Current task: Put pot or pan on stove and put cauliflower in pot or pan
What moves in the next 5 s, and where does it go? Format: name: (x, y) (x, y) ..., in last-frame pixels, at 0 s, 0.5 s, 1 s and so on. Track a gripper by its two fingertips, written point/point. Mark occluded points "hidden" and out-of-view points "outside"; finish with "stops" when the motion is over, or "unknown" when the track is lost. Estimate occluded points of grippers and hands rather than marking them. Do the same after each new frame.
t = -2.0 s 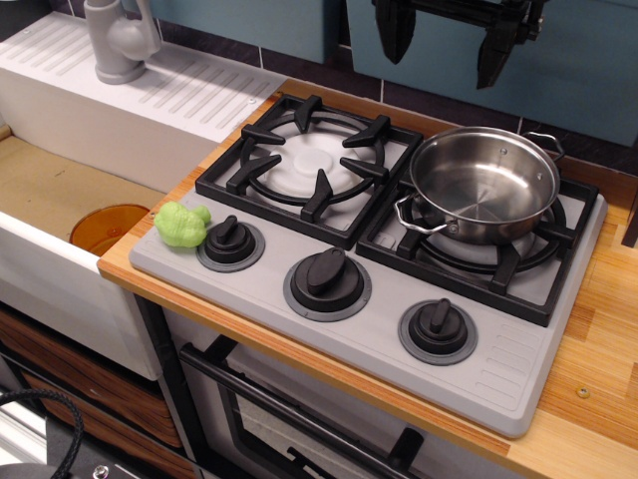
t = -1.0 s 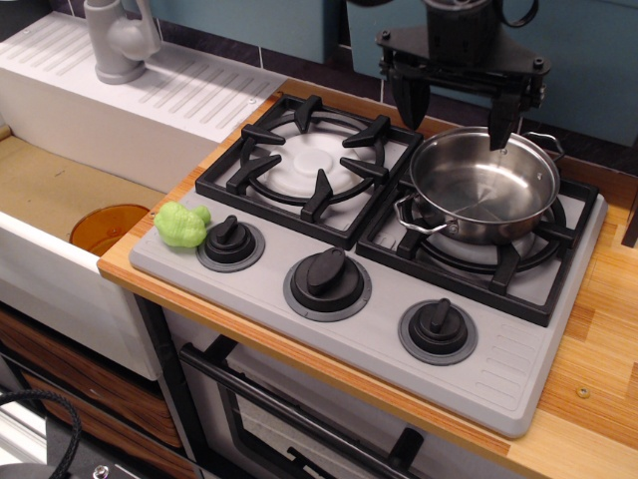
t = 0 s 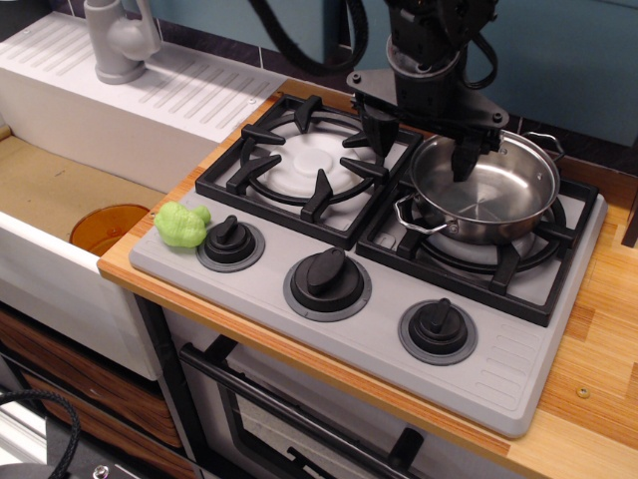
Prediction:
stainless steel pot: (483, 185) (488, 190) (492, 195) (496, 200) (490, 199) (481, 180) (450, 139) (404, 114) (356, 111) (322, 107) (302, 108)
black robot gripper: (382, 157)/(460, 182) (391, 168)/(451, 187) (400, 179)/(443, 192) (409, 189)/(434, 198) (411, 180)/(431, 187) (407, 154)/(424, 159) (376, 109)/(392, 114) (333, 88)/(349, 93) (292, 86)/(306, 91) (263, 83)/(276, 88) (250, 78)/(268, 85)

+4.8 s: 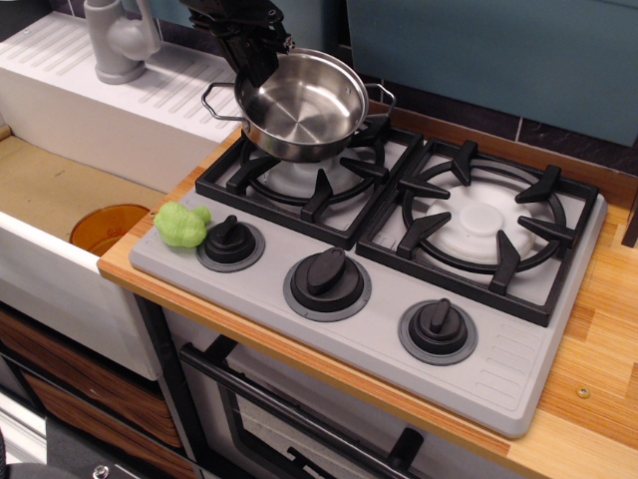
stainless steel pot: (301, 105) (302, 113) (304, 122) (305, 130) stops
black robot gripper: (246, 82)/(258, 87) (256, 72)/(284, 82) (265, 63)/(309, 77) (274, 54)/(335, 72) (255, 47)/(319, 73) (226, 48)/(289, 82) (183, 79)/(244, 117) (156, 109)/(216, 149) (144, 124)/(202, 163) (138, 157)/(197, 194) (141, 199)/(201, 231)

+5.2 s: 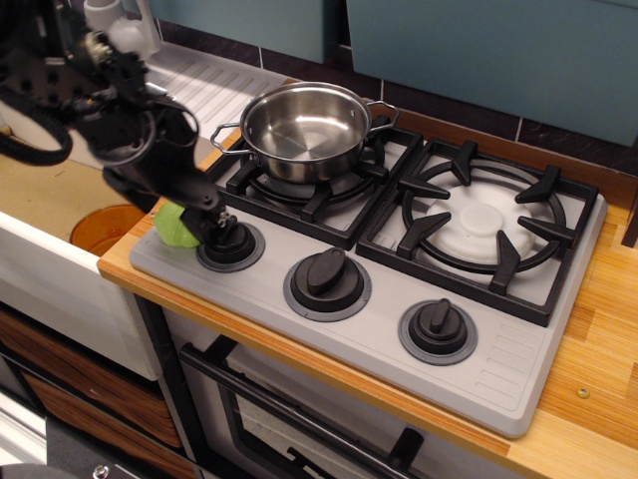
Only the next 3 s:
green toy cauliflower: (181, 225) (177, 223) (178, 202) (180, 154) (193, 96) (251, 84) (274, 109)
black robot gripper: (146, 213)/(203, 242) (140, 224)/(195, 250) (147, 207)/(197, 230) (147, 159)/(200, 180) (159, 103)/(214, 123) (218, 89)/(274, 106) (245, 100)/(306, 117)

